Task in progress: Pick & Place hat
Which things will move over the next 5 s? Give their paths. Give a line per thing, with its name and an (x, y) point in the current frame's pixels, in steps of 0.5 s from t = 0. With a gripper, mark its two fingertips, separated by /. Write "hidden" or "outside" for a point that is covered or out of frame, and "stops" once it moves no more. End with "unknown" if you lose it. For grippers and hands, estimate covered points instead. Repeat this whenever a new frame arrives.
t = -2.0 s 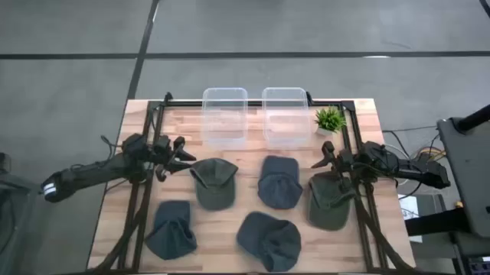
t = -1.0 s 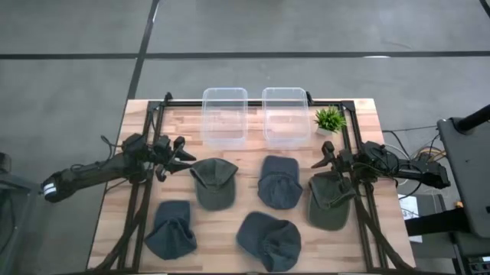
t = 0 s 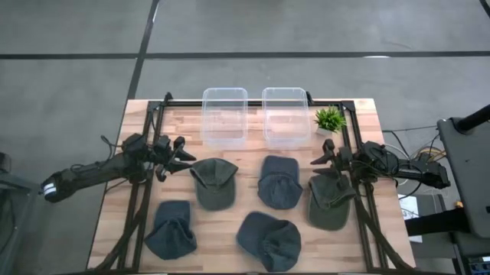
robot's right gripper: (313, 170)/(311, 165) (316, 167)/(313, 163) (321, 152)/(318, 149) (315, 160)/(316, 159) (304, 173)/(306, 171) (302, 173)/(308, 169) (296, 171)/(304, 169) (293, 172)/(300, 171) (291, 173)/(298, 172) (291, 174)/(297, 173) (292, 174)/(292, 174)

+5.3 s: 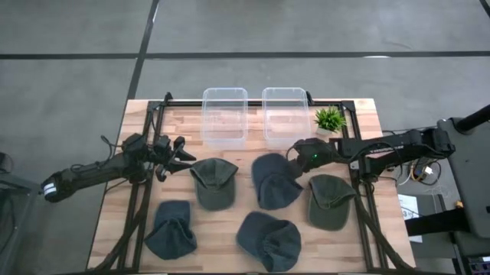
navy blue baseball cap: (276, 182) (284, 138) (289, 108) (284, 107) (283, 112) (285, 115) (285, 115) (285, 116) (284, 118) stops
robot's right gripper: (283, 170)/(283, 170) (297, 130)/(297, 130) (302, 94)/(302, 94) (293, 99)/(293, 99) (292, 102)/(292, 102) (294, 107)/(296, 106) (293, 107)/(297, 106) (300, 112)/(303, 111) (303, 119)/(305, 118) (313, 166)/(314, 163) (293, 188)/(293, 185)

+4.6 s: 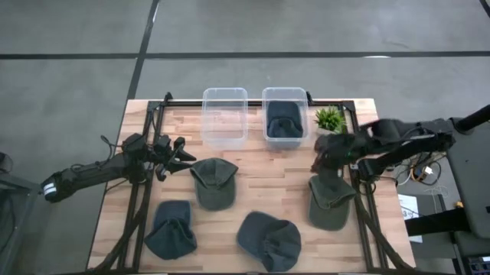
navy blue baseball cap: (269, 241) (269, 241) (269, 241) (269, 241) (269, 241) (269, 241) (269, 240) (269, 239) (268, 231) (262, 193) (278, 127)
robot's right gripper: (311, 172)/(311, 169) (289, 193)/(289, 189) (280, 211)/(279, 200) (271, 219)/(271, 207) (267, 220)/(268, 209) (268, 221)/(269, 210) (267, 225)/(269, 214) (269, 226)/(271, 220) (268, 221)/(268, 221) (271, 181)/(271, 181) (290, 117)/(290, 117)

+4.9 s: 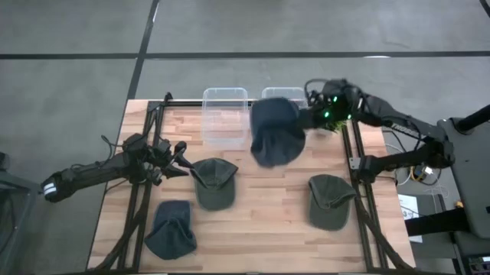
navy blue baseball cap: (277, 132) (281, 106) (285, 106) (287, 108) (286, 110) (286, 112) stops
robot's right gripper: (287, 126)/(287, 126) (291, 98)/(291, 98) (295, 92)/(295, 92) (296, 99)/(296, 99) (296, 103)/(296, 103) (292, 103)/(295, 104) (302, 101)/(305, 101) (301, 103)/(302, 103) (287, 102)/(288, 101) (302, 98)/(304, 98) (303, 105)/(304, 104)

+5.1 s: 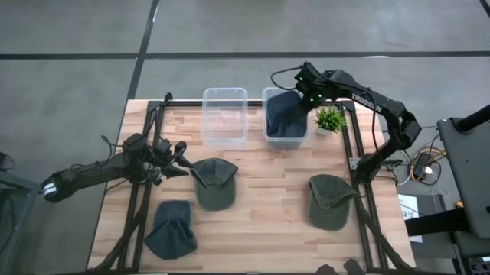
robot's left gripper: (193, 168)/(189, 174) (193, 168)/(189, 174) (193, 168)/(189, 174) (193, 168)/(189, 174) (193, 168)/(189, 173) (190, 168)/(184, 173) (179, 167)/(172, 173) (176, 175)/(168, 179) (177, 196)/(176, 200) (178, 211)/(179, 216) (179, 208)/(182, 213)
robot's right gripper: (302, 107)/(303, 107) (299, 113)/(300, 112) (299, 117)/(300, 116) (295, 121)/(296, 120) (298, 115)/(299, 114) (303, 135)/(303, 134) (311, 141)/(311, 140) (310, 144)/(309, 143) stops

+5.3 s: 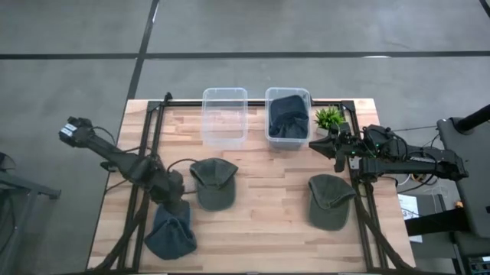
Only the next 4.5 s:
navy blue baseball cap: (171, 231) (171, 231) (174, 233) (177, 235) (178, 236) (186, 229) (204, 206) (229, 173) (247, 149) (252, 134)
robot's left gripper: (170, 206)/(175, 211) (157, 209)/(164, 213) (154, 213)/(161, 215) (162, 221)/(169, 222) (165, 223)/(168, 224) (174, 224)/(174, 224) (186, 194)/(187, 194) (219, 161)/(219, 161) (233, 138)/(233, 138) (236, 128)/(236, 128)
robot's right gripper: (309, 146)/(309, 145) (309, 146)/(309, 145) (309, 146)/(309, 145) (309, 146)/(309, 145) (309, 146)/(309, 145) (309, 145)/(309, 144) (307, 150)/(306, 148) (293, 156)/(291, 152) (280, 145)/(281, 140) (270, 135)/(272, 129)

